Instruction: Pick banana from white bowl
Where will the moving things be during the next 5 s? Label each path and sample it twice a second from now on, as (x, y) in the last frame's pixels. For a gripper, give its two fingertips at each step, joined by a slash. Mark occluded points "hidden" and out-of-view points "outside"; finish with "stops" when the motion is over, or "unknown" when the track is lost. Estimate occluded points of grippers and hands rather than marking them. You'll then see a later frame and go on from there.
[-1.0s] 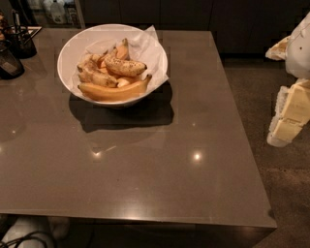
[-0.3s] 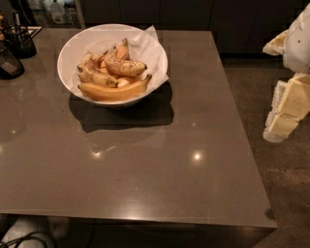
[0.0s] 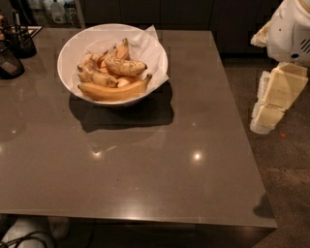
robot gripper: (260, 130)/(253, 42) (237, 122)/(228, 36) (227, 114)/(222, 31) (206, 100)/(204, 23) (185, 86)/(186, 15) (167, 76)/(169, 11) (155, 75)/(158, 13) (141, 73)/(145, 16) (124, 70)/(132, 19) (112, 73)/(125, 30) (106, 78)/(122, 42)

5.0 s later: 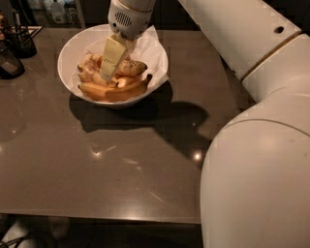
brown-spotted banana: (124, 65) (124, 65) (124, 65) (124, 65) (124, 65) (124, 65) (124, 62) (124, 57) (125, 50) (122, 49) (119, 55)
robot gripper: (106, 78)/(122, 42) (110, 79)/(127, 47) (114, 77)/(133, 51) (118, 76)/(135, 55) (120, 76)/(133, 57) (119, 77)/(129, 61) (119, 74)/(127, 59) (120, 70)/(128, 55) (124, 65)/(132, 49) (120, 65)/(129, 48) (116, 72)/(125, 54)

